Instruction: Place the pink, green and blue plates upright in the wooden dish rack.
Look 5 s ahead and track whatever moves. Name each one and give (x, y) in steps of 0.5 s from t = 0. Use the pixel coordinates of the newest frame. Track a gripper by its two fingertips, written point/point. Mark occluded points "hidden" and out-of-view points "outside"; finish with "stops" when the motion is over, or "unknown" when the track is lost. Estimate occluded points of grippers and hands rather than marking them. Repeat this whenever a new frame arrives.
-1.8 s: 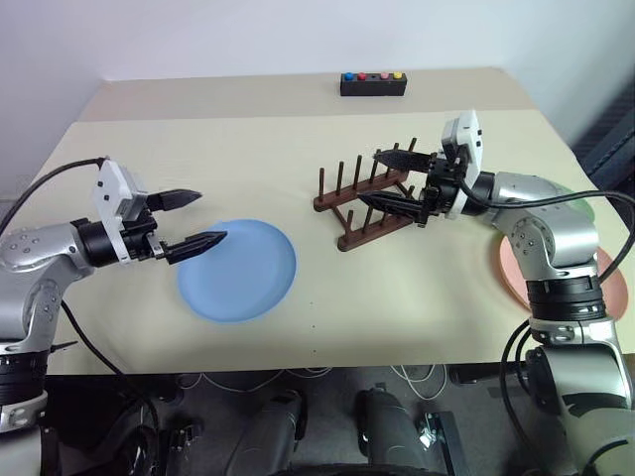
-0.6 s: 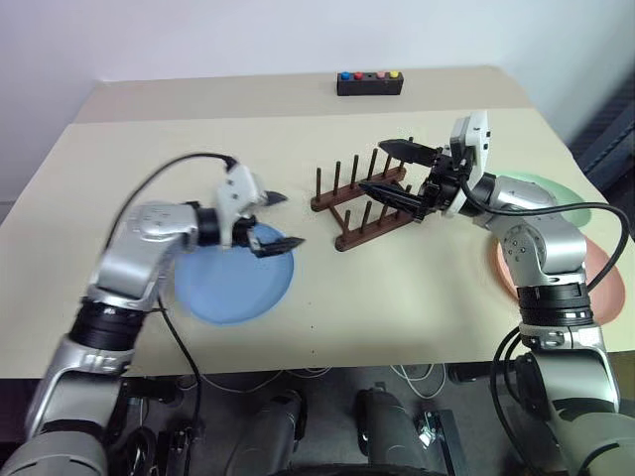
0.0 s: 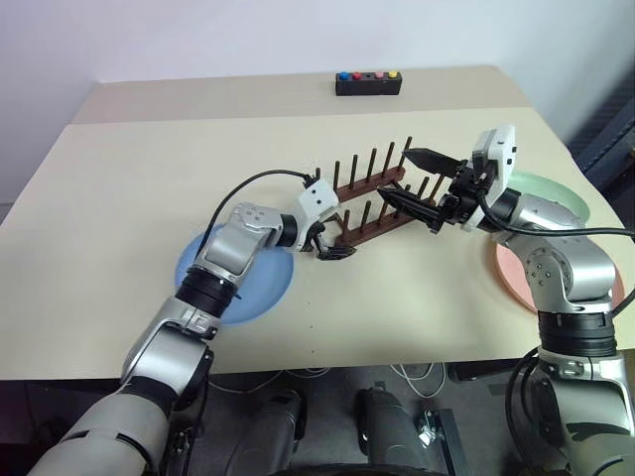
wooden dish rack: (375, 198) (374, 197) (378, 199) (387, 204) (397, 209) (399, 217) (392, 214) (389, 211) (388, 206) (386, 197) (385, 193)
left gripper: (340, 217)/(357, 250) (345, 231)/(356, 247) (345, 237)/(353, 247) (342, 239)/(349, 251) (343, 240)/(349, 255) (345, 216)/(351, 247) (340, 210)/(345, 224) (336, 234)/(341, 239) (332, 243)/(335, 247) (325, 227)/(328, 231) (310, 209)/(313, 212)
right gripper: (402, 152)/(377, 189) (405, 150)/(378, 187) (421, 159)/(395, 197) (460, 184)/(437, 224) (491, 203)/(470, 244) (482, 194)/(460, 236) (460, 217)/(451, 233) (436, 249)/(433, 253) (424, 245)/(421, 249) (419, 227)/(416, 230) (402, 227)/(399, 230)

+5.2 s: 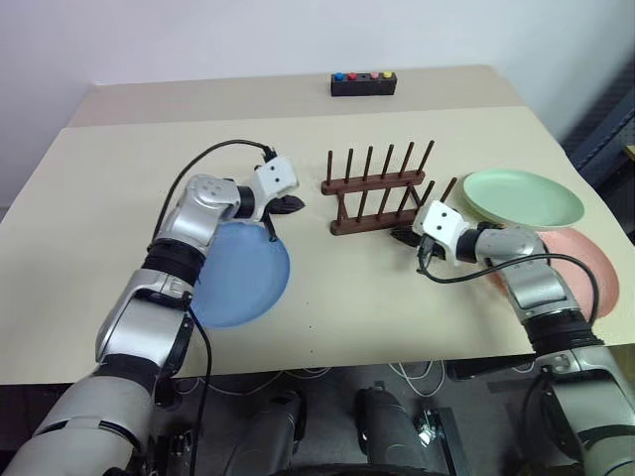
pink plate: (562, 277) (562, 277) (562, 277) (562, 277) (562, 277) (562, 277) (561, 276) (554, 253) (530, 147) (489, 75) (478, 109)
green plate: (530, 202) (530, 202) (530, 202) (530, 202) (530, 202) (530, 202) (530, 203) (530, 204) (514, 205) (513, 203) (505, 200)
left gripper: (302, 202)/(306, 205) (283, 178)/(286, 180) (281, 175)/(284, 178) (275, 164)/(284, 179) (267, 169)/(280, 202) (277, 200)/(284, 242) (299, 212)/(304, 263) (299, 211)/(304, 261) (301, 201)/(309, 250) (296, 184)/(308, 233) (287, 189)/(301, 238)
right gripper: (393, 230)/(390, 233) (351, 232)/(348, 235) (358, 229)/(355, 231) (398, 194)/(387, 211) (465, 171)/(436, 204) (503, 247)/(476, 272) (528, 296)/(509, 312) (537, 277)/(532, 283) (550, 158)/(554, 161) (522, 51)/(520, 55) (504, 86)/(501, 89)

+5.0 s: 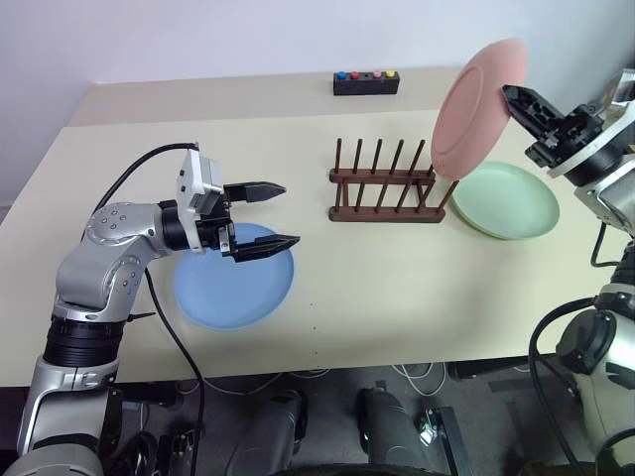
pink plate: (478, 109) (452, 144) (451, 152) (443, 151) stops
green plate: (505, 200) (505, 200) (505, 200) (505, 200) (504, 193) (585, 48) (435, 48) (420, 92) (408, 123) (398, 150) (398, 150)
left gripper: (287, 189)/(301, 238) (287, 189)/(301, 238) (288, 190)/(302, 240) (299, 195)/(312, 243) (295, 195)/(309, 245) (296, 191)/(310, 240) (284, 183)/(301, 230) stops
right gripper: (504, 86)/(501, 89) (473, 124)/(470, 127) (520, 126)/(496, 132) (493, 204)/(465, 232) (486, 210)/(479, 216) (560, 42)/(556, 46) (451, 13)/(449, 16) (434, 61)/(431, 64) (419, 91)/(416, 94) (412, 102)/(404, 106) (440, 68)/(415, 74)

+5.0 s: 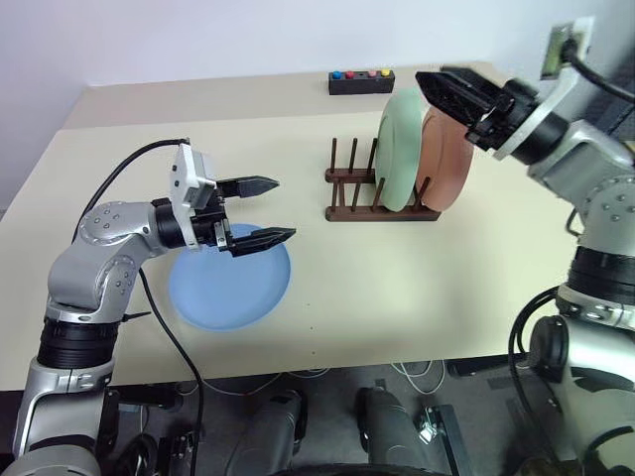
blue plate: (234, 274) (234, 274) (234, 274) (235, 251) (239, 194) (237, 122) (245, 75) (302, 83) (321, 57) (365, 1) (389, 33)
left gripper: (280, 183)/(297, 230) (249, 215)/(256, 244) (216, 255)/(211, 263) (197, 254)/(191, 254) (195, 207)/(191, 209) (192, 154)/(189, 158) (206, 124)/(208, 129) (247, 121)/(247, 128) (253, 103)/(240, 117) (223, 107)/(190, 120) (221, 138)/(183, 130)
right gripper: (440, 68)/(415, 74) (427, 96)/(417, 126) (405, 146)/(410, 190) (392, 160)/(399, 213) (383, 147)/(380, 209) (362, 132)/(349, 207) (310, 124)/(319, 183) (306, 133)/(316, 171) (312, 133)/(318, 141) (342, 48)/(346, 55) (386, 13)/(390, 16)

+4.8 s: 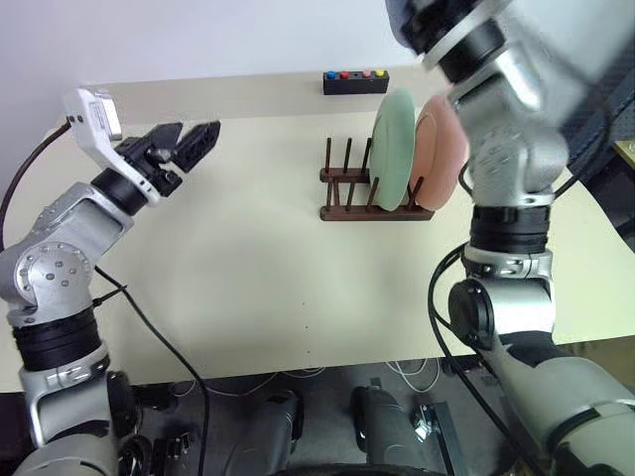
green plate: (398, 150) (391, 150) (391, 150) (412, 154) stops
blue plate: (412, 5) (354, 75) (357, 102) (362, 108) (361, 110) (361, 116) (355, 129) (350, 142) (345, 148) stops
left gripper: (219, 121)/(183, 123) (223, 165)/(185, 140) (227, 190)/(192, 150) (227, 188)/(192, 148) (229, 188)/(193, 149) (230, 188)/(193, 150) (232, 192)/(196, 152) (234, 195)/(198, 155) (246, 202)/(216, 159) (252, 201)/(224, 157) (251, 200)/(222, 156)
right gripper: (402, 0)/(406, 4) (361, 34)/(365, 34) (360, 65)/(364, 65) (364, 67)/(368, 67) (368, 62)/(372, 62) (372, 61)/(376, 61) (385, 71)/(373, 88) (398, 80)/(369, 115) (409, 162)/(394, 181) (416, 208)/(414, 212) (417, 187)/(415, 190)

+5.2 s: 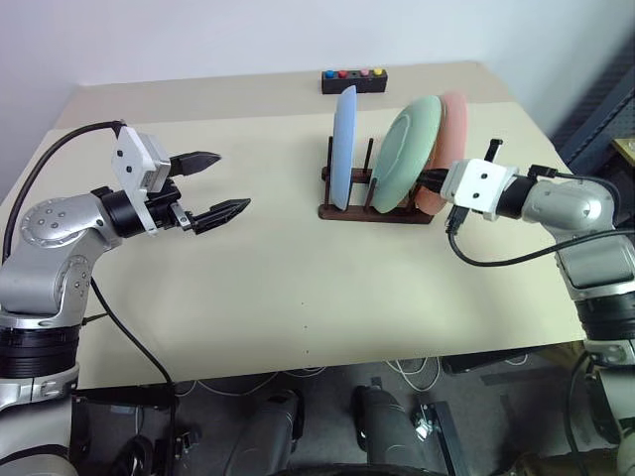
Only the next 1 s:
green plate: (406, 154) (392, 152) (389, 152)
left gripper: (251, 200)/(221, 157) (250, 202)/(220, 158) (243, 210)/(216, 175)
right gripper: (416, 176)/(414, 178) (466, 29)/(463, 33) (410, 115)/(407, 150)

